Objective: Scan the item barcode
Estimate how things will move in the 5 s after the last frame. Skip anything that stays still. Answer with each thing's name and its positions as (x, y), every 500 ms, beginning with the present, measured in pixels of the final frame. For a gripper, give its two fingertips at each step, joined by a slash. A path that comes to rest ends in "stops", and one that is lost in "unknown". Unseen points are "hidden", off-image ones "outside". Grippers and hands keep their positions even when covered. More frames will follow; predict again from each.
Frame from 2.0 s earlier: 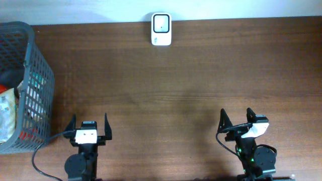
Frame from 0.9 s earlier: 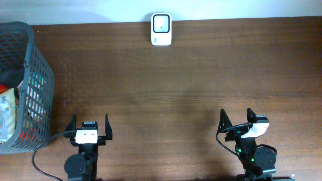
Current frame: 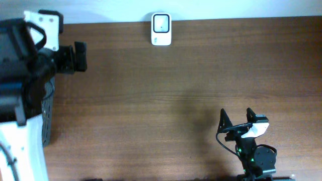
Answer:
pale yellow snack bag: hidden (5, 116) (5, 115) (6, 115) hidden (147, 67) (167, 96) stops
left gripper: (81, 43)/(81, 70) outside (4, 96)/(11, 106) (7, 103)/(14, 116) outside (150, 60)/(145, 75) (185, 76)/(176, 89) outside (9, 95)/(16, 107) (8, 103)/(16, 111) (3, 101)/(14, 108)

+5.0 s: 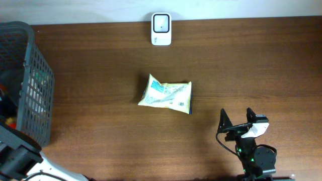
pale yellow snack bag: (167, 96) (167, 96) (168, 96) (173, 96) (173, 96) (173, 96) (173, 96) (173, 96) (173, 96) (185, 96) (192, 96)
orange spaghetti packet: (8, 108) (8, 50) (117, 76) (134, 98) (134, 98) (134, 98) (130, 99) (130, 99) (140, 99) (158, 100) (166, 100)
white tube with gold cap: (34, 98) (34, 98) (34, 98) (34, 98) (34, 98) (34, 97) (41, 90) (82, 66) (120, 78) (139, 92) (142, 92)
left gripper: (3, 101)/(14, 108) (0, 43)/(13, 43) (124, 60)/(123, 76) (139, 56)/(138, 73) outside (23, 85)/(26, 99) (35, 80)/(37, 93) (83, 55)/(82, 70) (125, 65)/(123, 80) (120, 46)/(120, 65) (53, 49)/(55, 67)

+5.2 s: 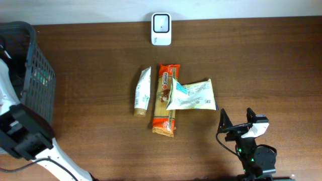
pale yellow snack bag: (192, 96) (192, 96) (192, 96) (192, 96) (192, 96) (192, 96) (192, 96) (192, 96) (196, 92) (206, 83) (205, 83)
small teal tissue pack: (42, 76) (41, 79) (41, 82) (42, 83) hidden (106, 86) (127, 100) stops
left gripper: (18, 65)/(20, 80) (15, 56)/(20, 71) (16, 53)/(22, 68) (25, 70)/(28, 83) (18, 39)/(27, 57) (112, 78)/(114, 95) (129, 55)/(129, 77) (128, 46)/(128, 70) stops
right gripper: (222, 109)/(249, 108) (222, 109)/(249, 108) (222, 109)/(249, 108) (222, 109)/(249, 108) (222, 109)/(249, 108) (222, 109)/(249, 108) (220, 108)/(246, 105) (186, 106)/(200, 97) (182, 103)/(180, 90) (231, 98)/(216, 83) (210, 89)/(213, 82)

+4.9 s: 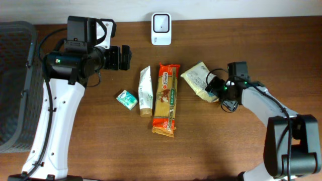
pale yellow snack bag: (205, 83) (205, 81) (202, 80) (196, 64) (178, 20) (170, 7) (164, 14) (251, 48) (254, 75) stops
left gripper: (128, 46)/(128, 70) (128, 46)/(128, 70) (128, 46)/(128, 70) (128, 46)/(128, 70) (128, 46)/(128, 70) (128, 46)/(128, 70) (128, 46)/(128, 70) (128, 46)/(128, 70) (128, 46)/(128, 70) (128, 46)/(128, 70) (113, 43)/(114, 66)
right gripper: (207, 90)/(211, 82) (219, 84)/(218, 79) (213, 89)/(213, 83) (210, 72)/(210, 66) (187, 25)/(187, 19) (166, 7)/(172, 6) (159, 13)/(166, 12) (265, 49)/(265, 42) (265, 56)/(272, 41) (159, 78)/(179, 76) (147, 96)/(165, 96)

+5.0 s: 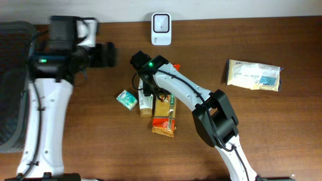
orange spaghetti packet: (166, 100) (164, 100) (161, 100) (162, 98) (168, 97) (174, 96) (177, 97) (181, 98) (185, 99) (185, 101) (187, 59)
white tube with gold cap: (145, 92) (143, 93) (140, 93) (138, 94) (135, 95) (132, 96) stops
small teal tissue pack: (127, 100) (126, 100) (124, 100) hidden hidden (120, 103) stops
left gripper: (113, 43)/(114, 66) (98, 41)/(101, 65) (83, 40)/(89, 63) (77, 40)/(84, 63) stops
right gripper: (147, 96)/(165, 96) (142, 103)/(157, 105) (137, 110)/(150, 115) (144, 120)/(154, 107) (164, 115)/(171, 95) (183, 98)/(187, 85) (180, 87)/(187, 75) (177, 91)/(187, 82) (174, 95)/(188, 90) (175, 99)/(189, 94) (185, 56)/(194, 49)

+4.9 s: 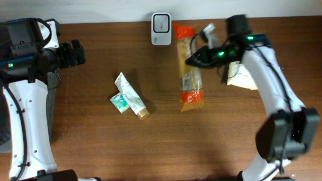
pale yellow snack bag: (254, 75) (254, 75) (254, 75) (254, 75) (255, 75) (258, 75) (278, 72) stops
orange spaghetti packet: (189, 67) (182, 26) (161, 15) (143, 17) (170, 42) (226, 84) (247, 83) stops
white tube with gold cap: (132, 96) (132, 96) (132, 96) (132, 96) (132, 96) (132, 96) (132, 96) (132, 96) (143, 96) (163, 99) (165, 110)
right gripper: (187, 62)/(196, 55) (178, 31)/(187, 24) (158, 18)/(165, 15) (140, 17)/(146, 17) (165, 40)/(175, 39) (217, 76)/(233, 75) (182, 74)/(179, 60) (129, 103)/(141, 97) (143, 103)/(154, 97) (161, 101)/(172, 94) (155, 108)/(167, 100)

